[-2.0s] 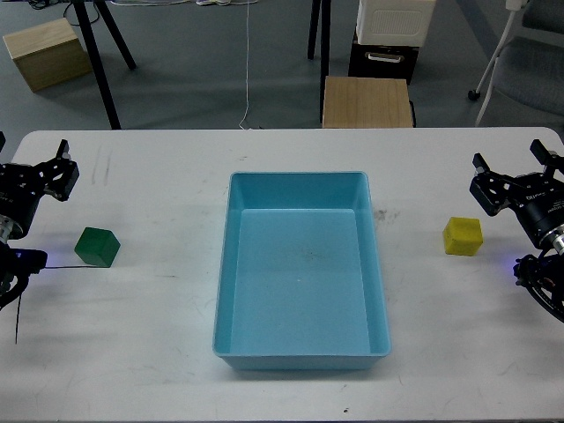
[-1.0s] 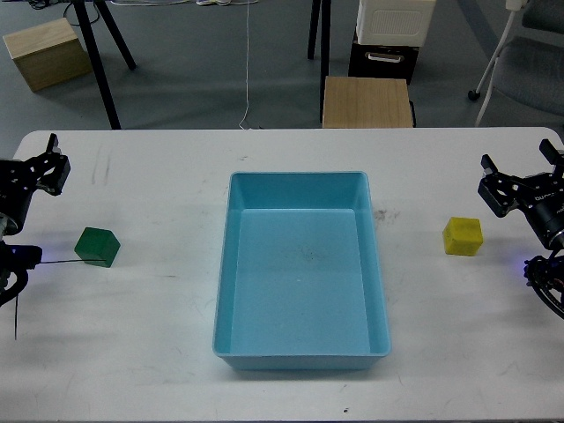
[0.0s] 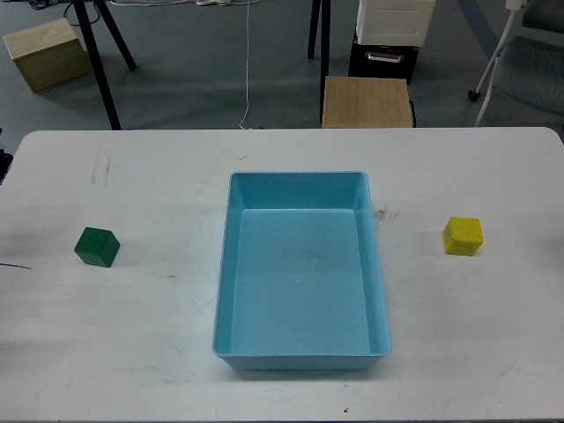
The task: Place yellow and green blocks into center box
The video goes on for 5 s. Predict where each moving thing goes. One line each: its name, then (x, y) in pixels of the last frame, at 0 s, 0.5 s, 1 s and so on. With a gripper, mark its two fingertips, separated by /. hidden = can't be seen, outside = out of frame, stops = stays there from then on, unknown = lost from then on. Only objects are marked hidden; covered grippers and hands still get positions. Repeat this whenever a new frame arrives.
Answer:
robot's left gripper: outside outside/(3, 128) outside/(0, 118) outside outside outside/(1, 128) outside/(2, 132) outside/(5, 136) stops
robot's right gripper: outside outside outside outside/(531, 195) outside outside (507, 196)/(549, 184) (502, 241)/(540, 217) (481, 231)/(518, 210) (462, 227)/(498, 207) (449, 243)/(484, 221)

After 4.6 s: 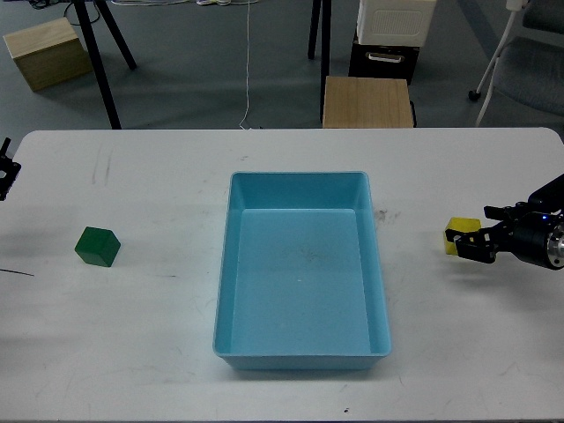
yellow block: (463, 236) (464, 235) (465, 233) (466, 232) (466, 231) (461, 226) (459, 226) (450, 215) (395, 155) (356, 169) (314, 213)
robot's right gripper: (451, 232)/(487, 211) (451, 242)/(486, 221) (456, 242)/(491, 222) (450, 239)/(485, 219) (450, 243)/(482, 225) (450, 244)/(479, 228) (447, 244)/(476, 228) (438, 235)/(467, 221) (392, 185)/(416, 172) (335, 180)/(358, 163) (302, 238)/(323, 213)

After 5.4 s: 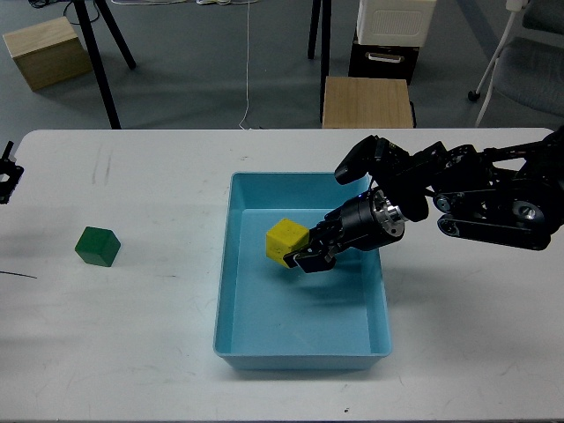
yellow block: (288, 242) (306, 255) (313, 253) (299, 262) (300, 265) (296, 266) stops
robot's right gripper: (284, 265)/(305, 239) (305, 276)/(324, 249) (311, 274)/(331, 248) (297, 283)/(316, 256) (301, 285)/(321, 259) (289, 277)/(310, 252) (280, 204)/(310, 182) outside/(422, 2) outside outside outside/(525, 181)

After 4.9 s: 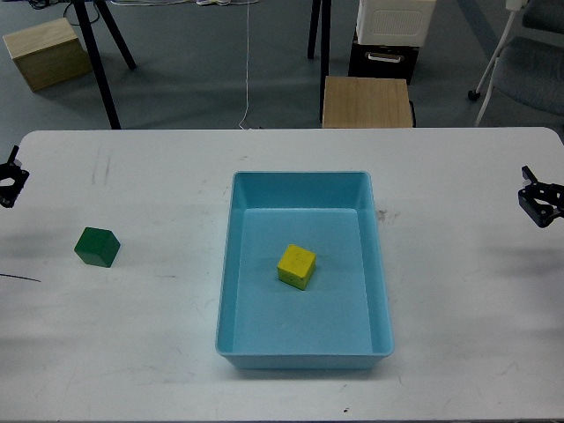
green block: (98, 247) (98, 247) (98, 247) (98, 247) (98, 247) (98, 247) (98, 247) (99, 246) (100, 245) (99, 239) (93, 227)
robot's left gripper: outside/(14, 148) outside/(19, 148) outside/(19, 148) outside (21, 118)/(0, 139) (81, 228)/(44, 203) (91, 259)/(55, 237) (113, 259)/(79, 239) (122, 257)/(88, 239) (122, 251)/(89, 234) (120, 249)/(98, 237)
robot's right gripper: outside/(528, 168) (562, 174)/(509, 182) (528, 151)/(479, 170) (523, 158)/(474, 180) (522, 156)/(474, 180) (522, 156)/(475, 180) (522, 156)/(475, 181) (532, 151)/(483, 177) (534, 147)/(485, 173) stops

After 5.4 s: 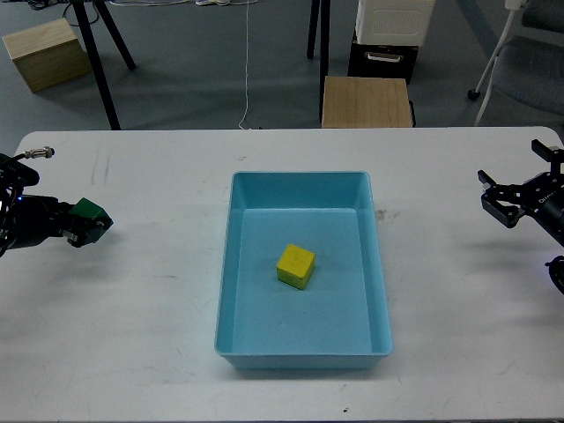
green block: (89, 218) (124, 162) (173, 178) (219, 213) (263, 235) (287, 238) (297, 242) (297, 251) stops
robot's left gripper: (113, 225)/(93, 214) (133, 170)/(113, 155) (185, 195)/(172, 170) (240, 197)/(230, 169) (273, 253)/(267, 225) (312, 257)/(305, 228) (310, 256)/(302, 229) (308, 267)/(300, 240) (315, 260)/(302, 223) (330, 135)/(297, 98) outside/(103, 8)
robot's right gripper: (532, 146)/(483, 173) (531, 145)/(482, 174) (531, 146)/(482, 175) (531, 146)/(482, 175) (531, 145)/(483, 174) (532, 146)/(483, 175) (534, 144)/(485, 173) (548, 141)/(498, 171) (549, 142)/(498, 172) (545, 141)/(495, 171) (549, 130)/(497, 160)

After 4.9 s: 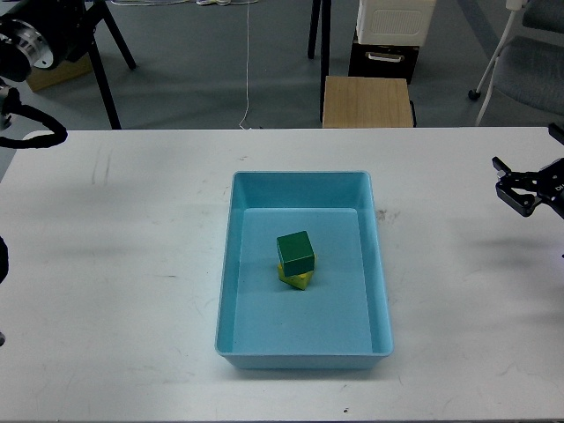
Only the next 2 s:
robot's left gripper: outside (56, 54)/(105, 87) (71, 106)/(122, 121) (76, 116)/(127, 127) unknown
robot's right gripper: (551, 131)/(499, 161) (551, 115)/(497, 144) (551, 113)/(498, 120) (514, 126)/(465, 132) unknown

